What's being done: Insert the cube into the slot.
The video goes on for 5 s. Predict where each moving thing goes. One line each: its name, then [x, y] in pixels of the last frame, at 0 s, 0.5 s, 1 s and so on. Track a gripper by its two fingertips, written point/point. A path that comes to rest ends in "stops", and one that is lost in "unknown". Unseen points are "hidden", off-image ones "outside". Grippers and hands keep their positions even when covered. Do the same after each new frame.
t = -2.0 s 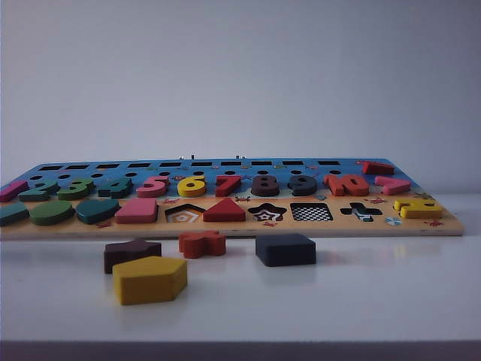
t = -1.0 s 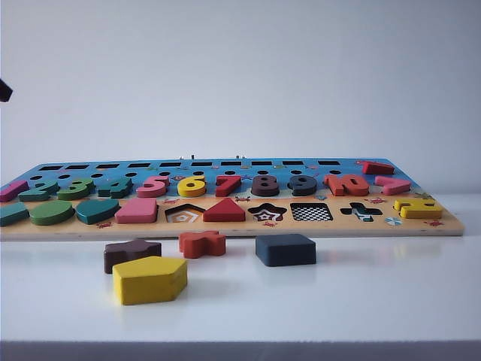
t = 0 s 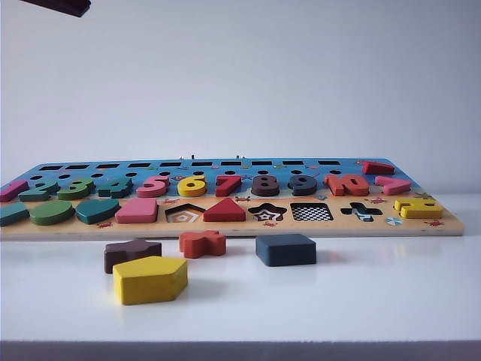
dark blue square block: [286, 250] [286, 250] [286, 250] [286, 250] [286, 250] [286, 250] [286, 250] [286, 250] [285, 250] [284, 249] [276, 233]
robot's left gripper: [84, 5]/[84, 5] [93, 46]/[93, 46] [96, 58]/[96, 58] [109, 54]/[109, 54] [108, 55]/[108, 55] [108, 55]/[108, 55] [121, 43]/[121, 43] [118, 45]/[118, 45] [118, 44]/[118, 44] [113, 29]/[113, 29] [109, 30]/[109, 30]
robot's right gripper: outside outside [312, 59]/[377, 84] [256, 111]/[340, 137] [239, 181]/[326, 194] [240, 223]/[322, 225] [250, 234]/[315, 233] [251, 238]/[314, 236] [259, 243]/[307, 241] [262, 243]/[304, 241] [254, 229]/[295, 229]

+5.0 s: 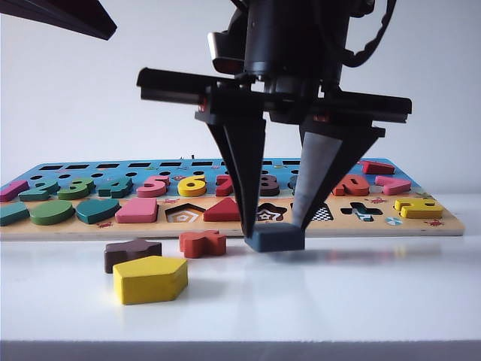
dark blue square block: [275, 237] [291, 138] [320, 129] [304, 176] [311, 192] [309, 193] [308, 199] [311, 204] [313, 206] [312, 205] [313, 210]
robot's left gripper: [110, 29]/[110, 29] [91, 39]/[91, 39] [99, 30]/[99, 30] [112, 23]/[112, 23] [118, 39]/[118, 39] [110, 21]/[110, 21] [98, 31]/[98, 31] stops
robot's right gripper: [256, 232]/[297, 232] [272, 134]/[308, 136] [302, 126]/[336, 126] [287, 176]/[320, 174] [296, 188]/[328, 187] [293, 189]/[325, 189] [291, 194]/[324, 194] [294, 200]/[327, 199] [298, 202]/[331, 201] [296, 201]/[328, 200] [292, 201]/[332, 200]

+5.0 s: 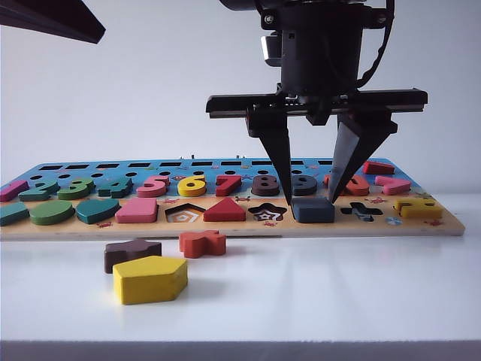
robot's right gripper: [292, 201]/[333, 200] [289, 198]/[337, 196] [294, 142]/[314, 145] [311, 158]/[312, 158] [315, 215]/[316, 215] [322, 214]/[323, 214] [309, 212]/[309, 212] [289, 75]/[290, 76] [312, 72]/[312, 72] [359, 95]/[360, 95] [411, 151]/[412, 151]

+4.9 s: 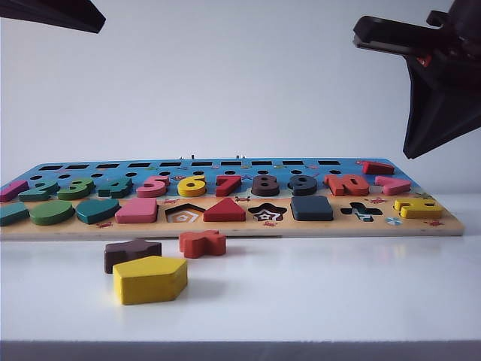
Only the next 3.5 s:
robot's left gripper: [98, 21]/[98, 21] [76, 5]/[76, 5] outside outside outside outside outside outside
robot's right gripper: [410, 150]/[411, 150] [443, 149]/[445, 150] outside outside outside stops

